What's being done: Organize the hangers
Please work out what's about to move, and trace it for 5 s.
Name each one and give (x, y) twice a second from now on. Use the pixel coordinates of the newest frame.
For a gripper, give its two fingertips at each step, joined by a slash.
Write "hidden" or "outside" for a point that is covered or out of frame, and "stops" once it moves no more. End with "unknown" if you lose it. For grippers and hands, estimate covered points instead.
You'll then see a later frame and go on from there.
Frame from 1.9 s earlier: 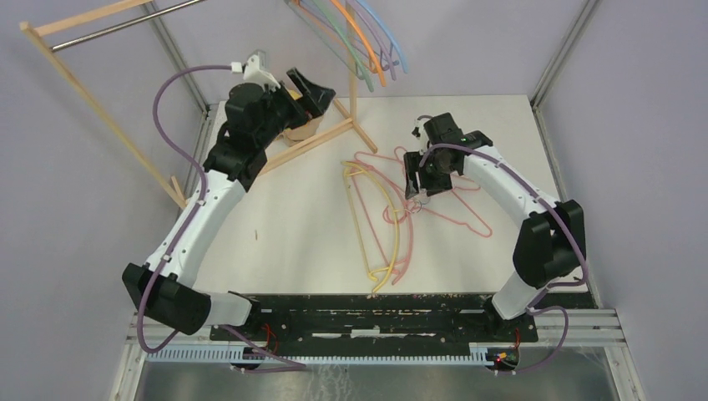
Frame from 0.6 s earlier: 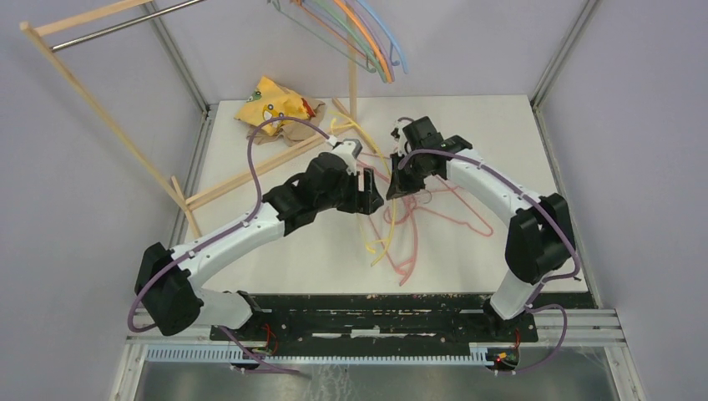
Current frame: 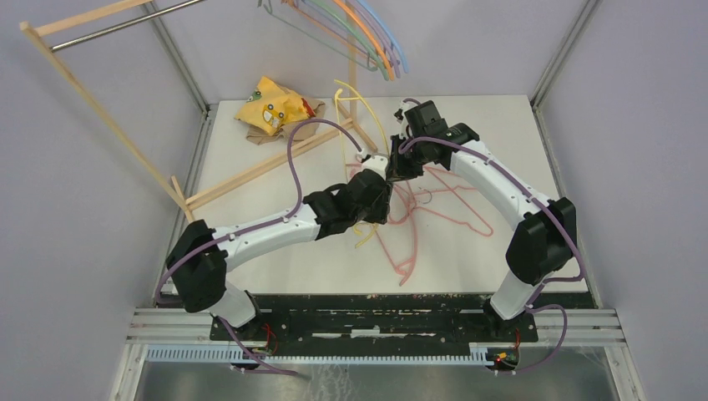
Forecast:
yellow plastic hanger: (361, 161) (348, 162) (293, 160) (246, 83) (282, 50) (290, 35) (294, 30) (308, 34) (315, 37) stops
robot's left gripper: (372, 204)/(387, 208) (377, 210)/(377, 210) (334, 207)/(334, 207) (309, 96)/(309, 96) (335, 67)/(335, 66) (330, 50)/(330, 50) (329, 44)/(329, 44) (334, 56)/(343, 50) (318, 61)/(342, 47) (309, 115)/(333, 105) (327, 183)/(352, 179)
robot's right gripper: (385, 180)/(385, 180) (382, 181)/(388, 181) (427, 187)/(454, 184) (428, 190)/(455, 186) (429, 181)/(455, 178) (426, 177)/(452, 175) (427, 175)/(452, 173) (425, 178)/(452, 176) (422, 194)/(446, 192) (409, 218)/(428, 217) (410, 223)/(410, 223)

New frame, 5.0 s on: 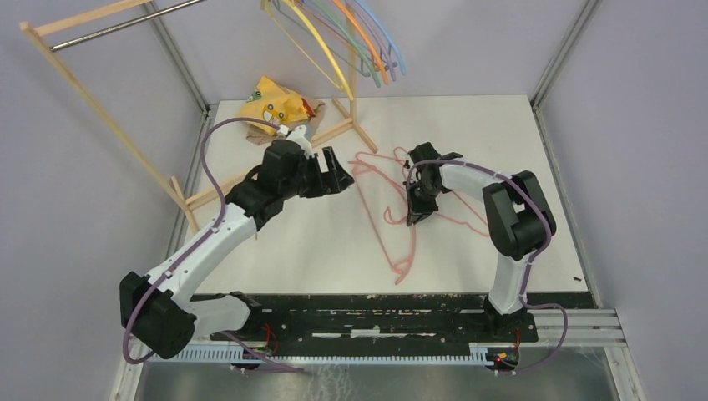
thick pink plastic hanger: (388, 216) (381, 187) (376, 171) (365, 175) (341, 162) (297, 123) (254, 84) (257, 55) (258, 41) (263, 42) (285, 42)
robot's left gripper: (328, 183)/(352, 180) (373, 194)/(399, 200) (377, 197)/(403, 206) (391, 203)/(392, 203) (332, 244)/(332, 244) (294, 176)/(294, 176) (296, 111)/(296, 110) (300, 66)/(300, 66) (295, 49)/(295, 49) (297, 52)/(297, 52) (316, 48)/(317, 47)
robot's right gripper: (410, 223)/(410, 223) (404, 188)/(404, 188) (396, 182)/(396, 182) (395, 181)/(395, 181) (411, 178)/(441, 177) (418, 182)/(448, 180) (419, 182)/(449, 179) (419, 179)/(450, 177) stops

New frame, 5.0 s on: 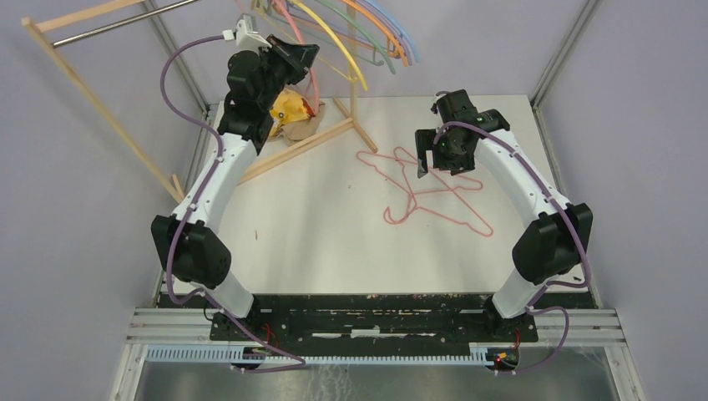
thin pink wire hanger: (413, 182) (413, 182) (413, 182) (413, 182) (415, 191) (415, 200) (411, 206) (415, 210) (411, 199) (399, 183) (387, 168)
thin pink wire hanger: (430, 199) (430, 199) (430, 199) (430, 200) (430, 203) (430, 207) (427, 214) stops
robot's left gripper: (316, 48)/(316, 47) (309, 73)/(328, 58) (313, 103)/(331, 96) (314, 145)/(332, 142) (316, 156)/(334, 152) (317, 157)/(335, 154) (317, 160)/(335, 157) (317, 166)/(334, 163) (316, 168)/(334, 165) (320, 167)/(336, 168) (354, 193)/(374, 195)
robot's right gripper: (420, 174)/(451, 173) (419, 180)/(449, 178) (412, 194)/(435, 193) (408, 191)/(427, 188) (405, 191)/(423, 186) (401, 217)/(415, 216) (390, 209)/(401, 206) (398, 215)/(406, 211) (392, 209)/(392, 209) (387, 138)/(387, 138) (374, 118)/(374, 118)

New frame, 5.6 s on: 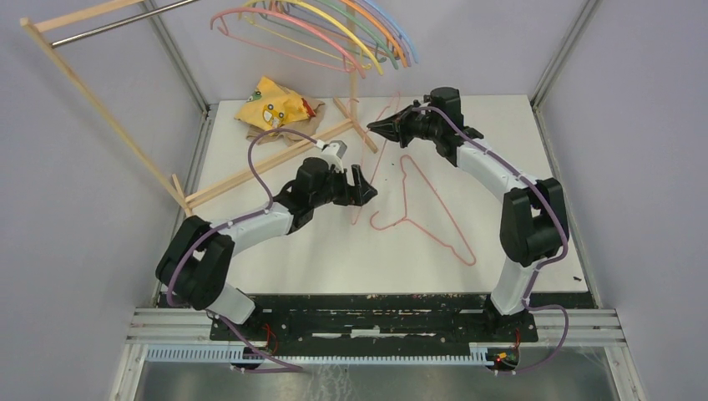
yellow plastic hanger: (314, 29) (315, 29) (316, 30) (316, 28) (329, 26) (321, 26) (320, 27) (321, 27) stops
thick pink plastic hanger: (289, 38) (289, 38) (289, 39) (282, 33) (283, 29) (303, 30) (307, 31) (308, 31) (307, 34) stops
thin pink wire hanger: (371, 150) (333, 138) (290, 127) (256, 91) (256, 78) (259, 94) (243, 92) (221, 74) (219, 57) (217, 41) (221, 32)
robot's left gripper: (355, 189)/(376, 191) (364, 195)/(364, 195) (314, 187)/(314, 187) (275, 147)/(275, 147) (272, 143)/(272, 143) (277, 162)/(277, 162) (274, 186)/(274, 186) (251, 139)/(251, 139) (247, 118)/(247, 118) (241, 96)/(241, 96) (256, 95)/(256, 95)
robot's right gripper: (369, 127)/(369, 127) (367, 127)/(368, 129) (404, 166)/(424, 172) (426, 180)/(448, 179) (426, 181)/(449, 179) (425, 182)/(449, 181) stops

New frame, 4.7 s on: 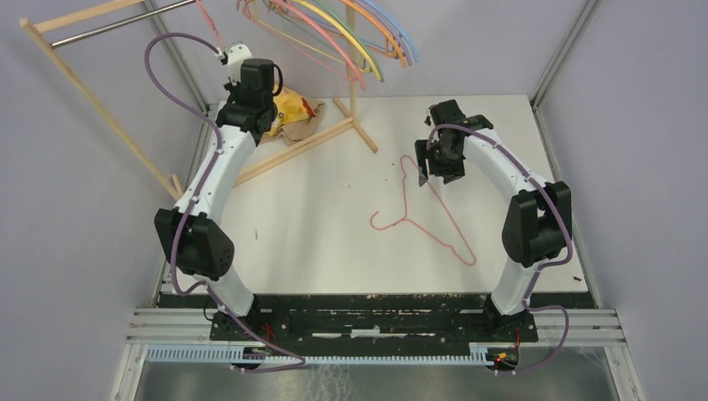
thin pink wire hanger: (216, 33) (226, 31) (228, 30) (240, 49) (235, 57) (243, 59) (234, 61) (237, 61) (241, 58) stops
thin pink wire hanger: (424, 216) (424, 216) (424, 216) (424, 216) (424, 216) (424, 216) (427, 213) (412, 197) stops
robot's left gripper: (248, 100)/(248, 100) (267, 96)/(267, 96) (265, 119)/(289, 114) (260, 154)/(290, 148) (265, 180)/(295, 174) (267, 183)/(297, 177) (279, 182)/(306, 178) (325, 186)/(351, 189) (338, 190)/(363, 194) (345, 179)/(371, 183) (345, 181)/(371, 185)
robot's right gripper: (421, 183)/(444, 182) (421, 184)/(443, 182) (421, 184)/(443, 182) (412, 188)/(433, 186) (394, 191)/(411, 188) (402, 192)/(410, 190) (407, 189)/(407, 189) (407, 165)/(407, 165) (409, 154)/(414, 159) (432, 161)/(464, 162) (408, 192)/(432, 183)

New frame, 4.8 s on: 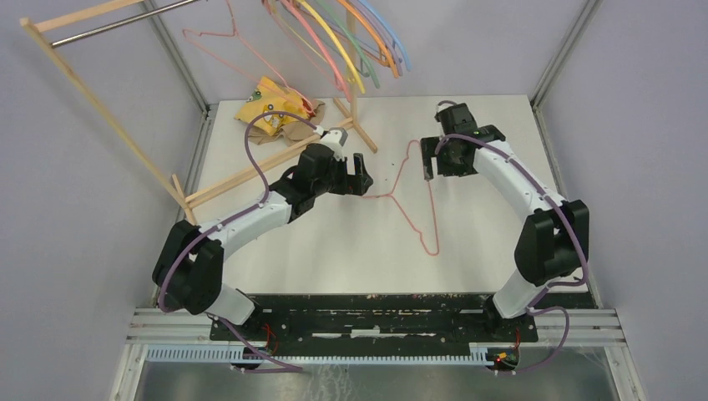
thin pink wire hanger: (410, 197) (410, 197) (410, 197) (409, 197) (396, 191) (393, 178) (388, 169) (383, 159) (357, 156) (302, 163) (243, 128)
robot's left gripper: (345, 177)/(371, 181) (344, 183)/(369, 187) (335, 184)/(361, 186) (330, 186)/(356, 188) (329, 193)/(355, 195) (347, 196)/(370, 199) (366, 197)/(386, 200) (379, 204)/(386, 205) (359, 211)/(359, 211) (310, 220)/(310, 220) (260, 202)/(260, 202)
robot's right gripper: (427, 178)/(456, 174) (400, 207)/(418, 199) (391, 208)/(404, 202) (399, 206)/(399, 206) (386, 198)/(386, 198) (382, 177)/(382, 177) (376, 173)/(376, 173) (367, 154)/(367, 154) (384, 146)/(407, 157) (408, 162)/(437, 168) (409, 165)/(437, 169)

